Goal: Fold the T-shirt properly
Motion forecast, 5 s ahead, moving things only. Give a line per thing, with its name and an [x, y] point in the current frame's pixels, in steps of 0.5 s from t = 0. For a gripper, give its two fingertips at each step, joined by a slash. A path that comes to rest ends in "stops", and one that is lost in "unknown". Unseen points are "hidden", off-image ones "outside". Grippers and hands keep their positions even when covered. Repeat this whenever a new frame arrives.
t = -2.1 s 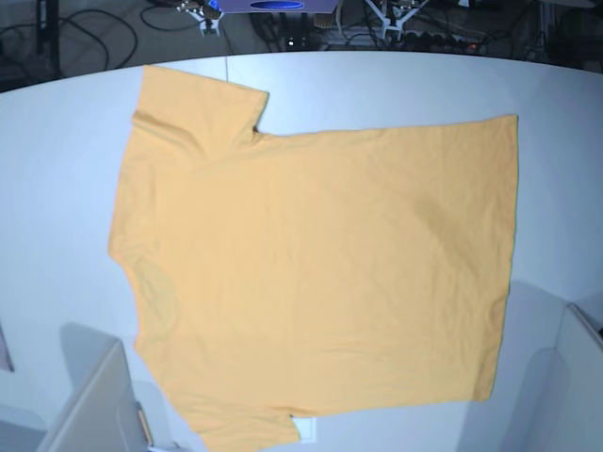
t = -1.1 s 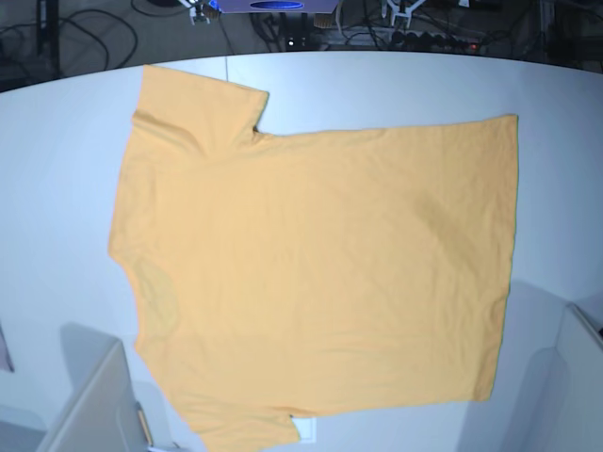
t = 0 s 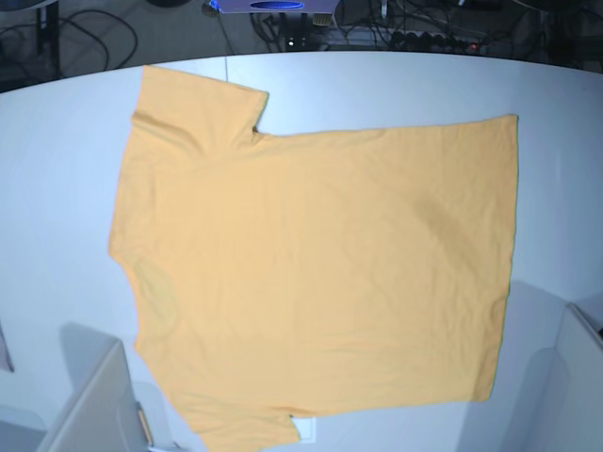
robot's left gripper: outside outside [416, 16]/[415, 16] [459, 59]/[459, 59] [471, 95]/[471, 95] [491, 104]/[450, 102] [526, 109]/[492, 119] [532, 108]/[498, 118] [530, 88]/[509, 108] [527, 111]/[506, 133] [511, 125]/[500, 139]
robot's right gripper: outside outside [159, 4]/[159, 4] [139, 56]/[139, 56] [107, 141]/[107, 141] [103, 163]/[91, 149] [109, 132]/[99, 116] [152, 124]/[139, 112] [170, 112]/[170, 111] stops

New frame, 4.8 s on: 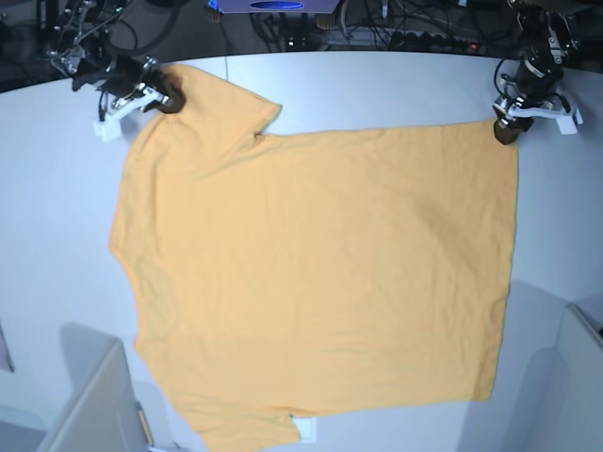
yellow-orange T-shirt: [307, 260] [307, 260] [315, 250] [323, 242] [323, 249] [325, 259] [327, 273] [328, 286] [328, 292] stops
robot's left gripper: [512, 122]/[501, 136] [508, 127]/[499, 138] [512, 118]/[511, 119] [526, 110]/[526, 111] [528, 129]/[527, 130] [526, 149]/[525, 150] [531, 184]/[530, 185] [535, 204]/[534, 205] [519, 222]/[519, 223] [516, 238]/[515, 239] [514, 251]/[513, 251]
robot's right gripper: [173, 110]/[173, 109] [173, 109]/[173, 109] [167, 105]/[166, 105] [176, 106]/[176, 106] [181, 140]/[180, 140] [176, 172]/[176, 172] [168, 221]/[167, 221] [168, 254]/[168, 253] [168, 268]/[167, 268] [186, 285]/[185, 285] [190, 303]/[190, 303]

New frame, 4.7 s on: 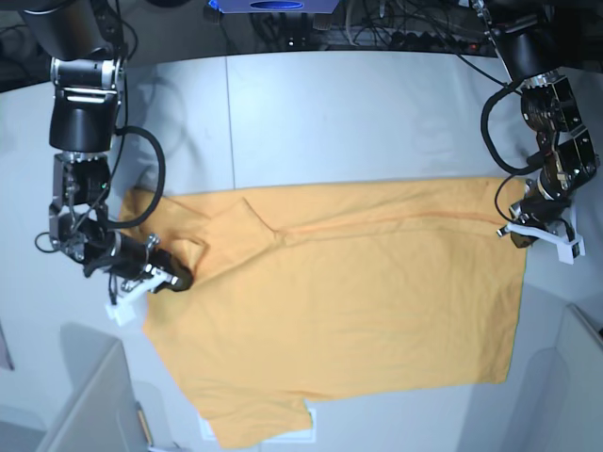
yellow-orange T-shirt: [327, 294] [327, 294] [327, 295] [327, 294] [328, 294] [328, 294] [328, 294] [328, 294] [328, 294] [328, 294] [329, 282]
robot's left gripper: [514, 241]/[513, 242] [512, 246]/[511, 247] [513, 252]/[512, 253] [529, 253]/[499, 275] [580, 208]/[545, 226] [584, 163]/[577, 166] [582, 148]/[555, 162] [549, 152]/[522, 173] [530, 184]/[509, 208] [530, 186]/[515, 208] [520, 184]/[519, 185]
robot's right gripper: [184, 290]/[184, 289] [189, 300]/[188, 299] [191, 302]/[183, 297] [124, 293]/[117, 280] [109, 230]/[107, 206] [119, 199]/[120, 175] [122, 223]/[121, 199] [123, 213]/[121, 190] [130, 215]/[128, 192] [133, 225]/[131, 201] [132, 204]/[132, 203]

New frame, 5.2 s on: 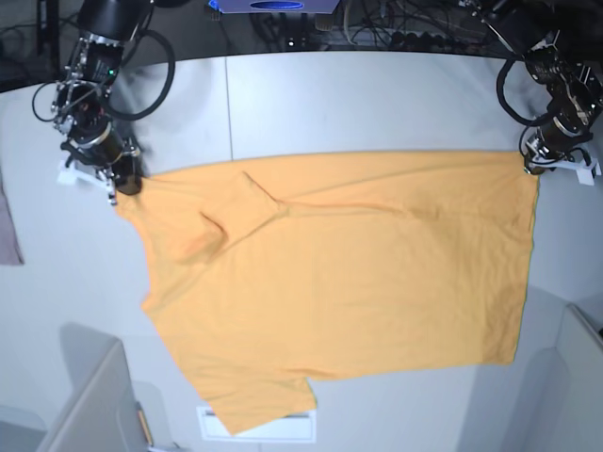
yellow-orange T-shirt: [330, 274] [325, 248] [326, 222] [326, 200] stops
robot's left gripper: [530, 167]/[529, 168] [547, 165]/[546, 165] [547, 116]/[546, 116] [546, 99]/[544, 99] [546, 98]/[544, 99] outside/[577, 122] [574, 171]/[553, 179] [569, 157]/[569, 158] [586, 155]/[585, 155] [592, 202]/[581, 205] [565, 268]/[525, 283]
robot's right gripper: [128, 183]/[128, 182] [107, 153]/[107, 152] [115, 118]/[115, 117] [116, 99]/[116, 97] [118, 95]/[117, 93] [61, 133]/[62, 116] [122, 265]/[112, 249] [161, 320]/[143, 301] [197, 322]/[170, 310] [178, 313]/[178, 313] [177, 312]/[177, 312]

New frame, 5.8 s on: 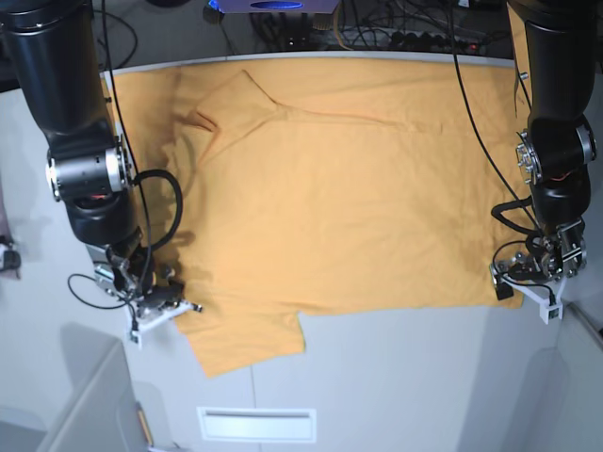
yellow-orange T-shirt: [323, 196] [323, 196] [322, 193] [321, 186] [324, 168] [326, 149] [326, 137] [325, 134] [323, 131] stops
robot's left gripper: [536, 272]/[496, 284] [517, 278]/[516, 278] [512, 279]/[511, 280] [517, 269]/[515, 269] [527, 252]/[525, 252] [543, 227]/[541, 227] [550, 199]/[548, 199] [545, 167]/[543, 167] [533, 146]/[531, 145] [530, 134]/[528, 134] [550, 140]/[509, 130]
robot's right gripper: [175, 312]/[174, 312] [173, 312]/[172, 311] [165, 323]/[164, 323] [149, 309]/[149, 309] [126, 279]/[125, 278] [114, 229]/[114, 229] [115, 190]/[114, 190] [120, 173]/[119, 173] [120, 157]/[119, 157] [118, 156]/[118, 155] [125, 153]/[110, 147]

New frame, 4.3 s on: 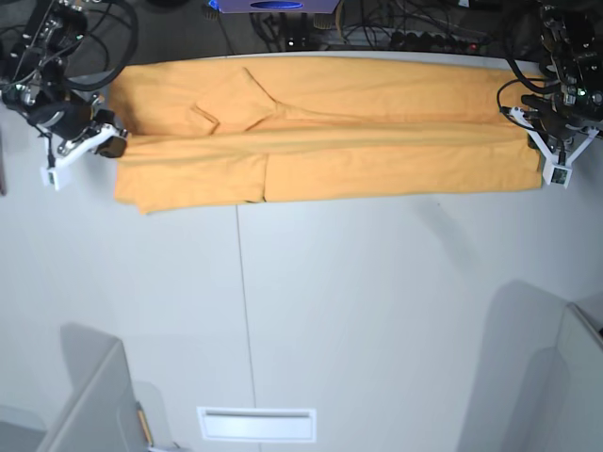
yellow-orange T-shirt: [321, 130] [321, 130] [321, 130] [321, 156] [318, 186] [318, 186] [318, 186] [318, 186] [318, 186] [354, 182] [346, 182]
robot's left gripper: [531, 140]/[529, 140] [538, 134]/[519, 130] [518, 142]/[508, 140] [504, 137]/[504, 137] [506, 192]/[506, 192] [555, 187]/[554, 187] [549, 181]/[503, 178] [539, 189]/[495, 191] [520, 191]/[507, 193] [543, 185]/[540, 185] [515, 200]/[511, 199]
robot's right gripper: [117, 158]/[116, 158] [125, 154]/[111, 149] [126, 174]/[121, 172] [167, 169]/[167, 169] [151, 216]/[151, 216] [185, 176]/[184, 176] [195, 152]/[195, 152] [195, 154]/[195, 154] [195, 153]/[195, 153] [196, 151]/[195, 151] [198, 168]/[198, 168]

